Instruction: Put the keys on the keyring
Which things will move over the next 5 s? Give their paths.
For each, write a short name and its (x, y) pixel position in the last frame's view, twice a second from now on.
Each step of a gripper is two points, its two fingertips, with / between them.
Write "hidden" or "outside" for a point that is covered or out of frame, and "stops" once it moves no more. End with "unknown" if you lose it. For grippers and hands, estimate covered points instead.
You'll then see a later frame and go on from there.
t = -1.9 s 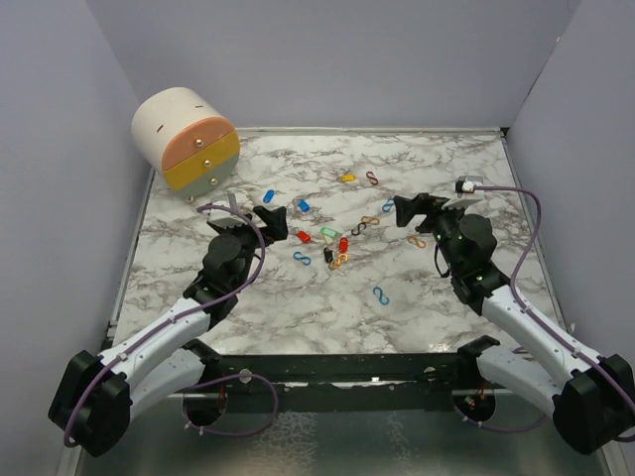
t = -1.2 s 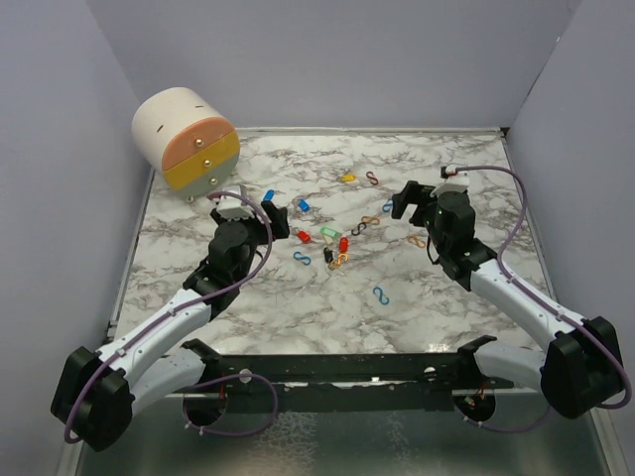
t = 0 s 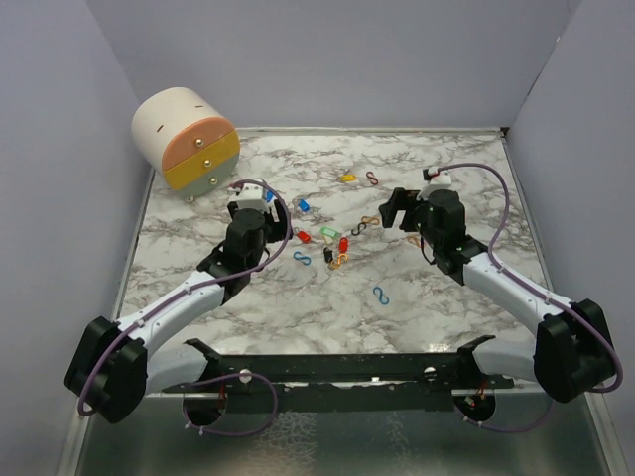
robot's left gripper: (261, 214)/(288, 214) (266, 221)/(300, 217) (285, 261)/(317, 258) (290, 264)/(321, 260) (297, 259)/(328, 256) (297, 252)/(327, 249) (302, 249)/(331, 247) (296, 254)/(321, 252) (298, 255)/(314, 255) (299, 255)/(308, 254) (301, 255)/(305, 254)

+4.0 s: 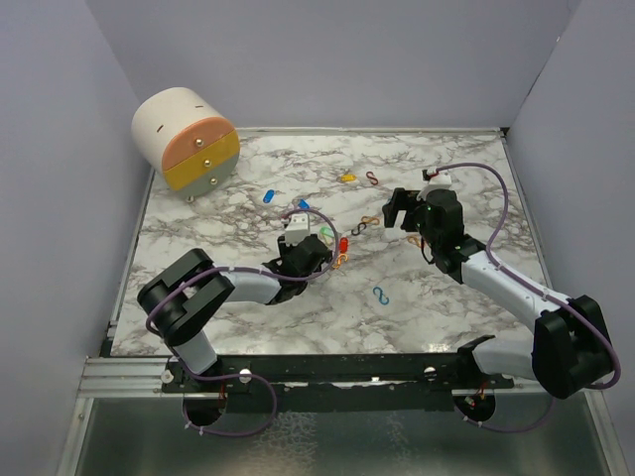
robot's left gripper: (298, 255)/(314, 254) (299, 255)/(308, 254) (301, 255)/(305, 254) (300, 255)/(305, 254) (296, 255)/(307, 255) (301, 255)/(301, 255) (295, 248)/(295, 248) (297, 219)/(298, 219) (287, 220)/(288, 220) (274, 216)/(275, 216) (270, 218)/(271, 218)
robot's right gripper: (385, 206)/(415, 207) (385, 206)/(415, 207) (385, 207)/(415, 207) (385, 207)/(415, 207) (385, 207)/(415, 207) (385, 207)/(415, 207) (363, 215)/(387, 210) (334, 227)/(352, 219) (328, 237)/(341, 229) (323, 251)/(333, 240) (322, 242)/(332, 232)

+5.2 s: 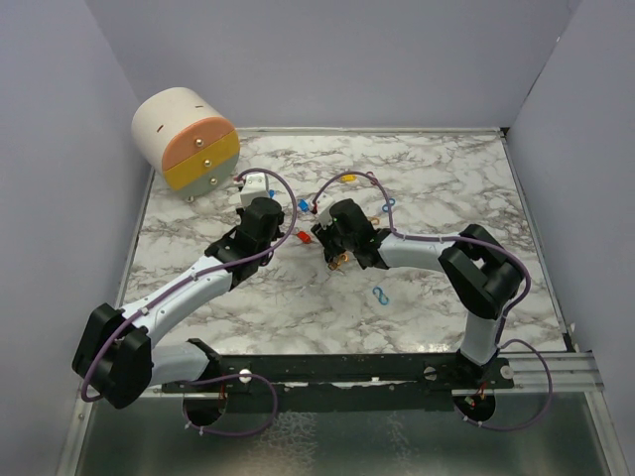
blue S-shaped keyring clip: hidden hidden hidden hidden hidden (282, 218) (294, 216) (307, 217) (314, 219) stops
robot's left gripper: (270, 218)/(270, 218) (270, 220)/(270, 220) (270, 220)/(270, 220) (269, 220)/(270, 219) (270, 220)/(270, 220) (273, 219)/(273, 219) (291, 218)/(292, 218) (306, 220)/(306, 221) (312, 221)/(312, 221) (317, 225)/(317, 225) (319, 225)/(319, 225)
robot's right gripper: (323, 242)/(332, 233) (324, 244)/(333, 235) (325, 245)/(332, 238) (328, 243)/(330, 241) (329, 241)/(329, 240) (328, 228)/(328, 227) (323, 221)/(324, 220) stops

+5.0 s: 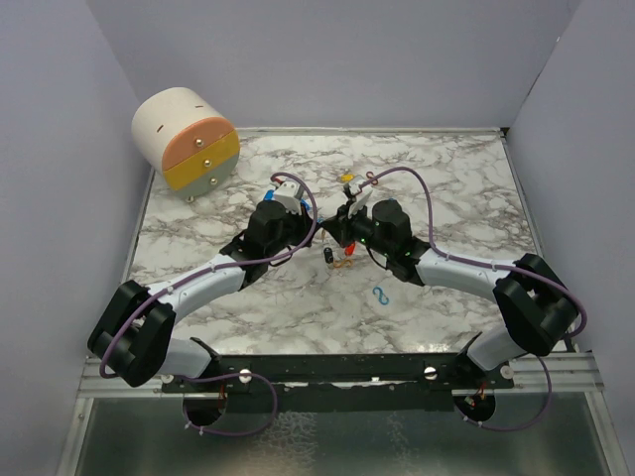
blue S-shaped keyring clip: (319, 221) (319, 222) (320, 223) (324, 224) (333, 225) (368, 214) (405, 201) (408, 192) hidden (407, 189) hidden
key with yellow tag: (324, 231) (325, 230) (327, 229) (330, 230) (337, 228) (369, 217) (404, 206) (413, 195) hidden hidden hidden
robot's left gripper: (319, 225)/(319, 225) (321, 225)/(321, 225) (322, 224)/(322, 225) (320, 224)/(327, 226) (313, 222)/(330, 226) (287, 214)/(318, 216) (287, 217)/(317, 218) stops
robot's right gripper: (322, 223)/(322, 222) (323, 221)/(323, 221) (325, 220)/(326, 220) (329, 220)/(330, 220) (333, 219)/(334, 219) (380, 199)/(381, 199) (410, 194)/(410, 195) (418, 176)/(425, 178) (405, 193)/(415, 196) (391, 215)/(403, 218) (377, 217)/(390, 217)

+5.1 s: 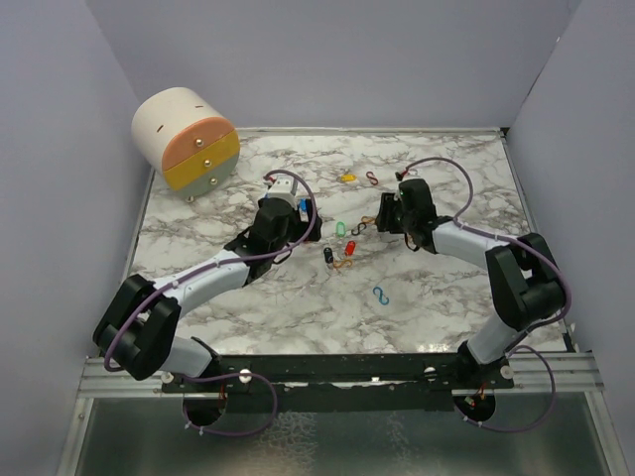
robot's right gripper: (375, 221)/(388, 221) (358, 252)/(381, 250) (363, 296)/(392, 292) (370, 298)/(399, 296) (373, 297)/(395, 295) (378, 294)/(385, 293) (379, 293)/(383, 293) (382, 283)/(386, 283) (381, 288)/(384, 287) stops

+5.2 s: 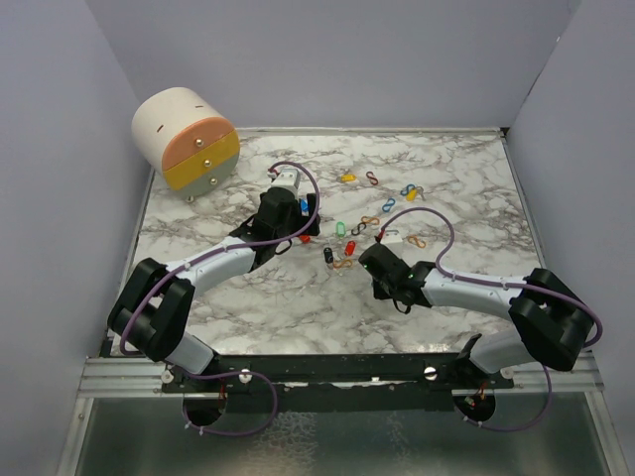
robot's left gripper: (289, 216)/(319, 218) (287, 217)/(316, 218) (280, 224)/(308, 225) (285, 226)/(309, 227) (290, 226)/(311, 228) (284, 233)/(305, 236) (275, 237)/(297, 240) (290, 228)/(310, 233) (298, 230)/(305, 232) stops
robot's right gripper: (378, 287)/(380, 287) (373, 275)/(374, 275) (354, 254)/(356, 254) (356, 247)/(357, 247) (357, 246)/(358, 246) (359, 249)/(360, 249) stops

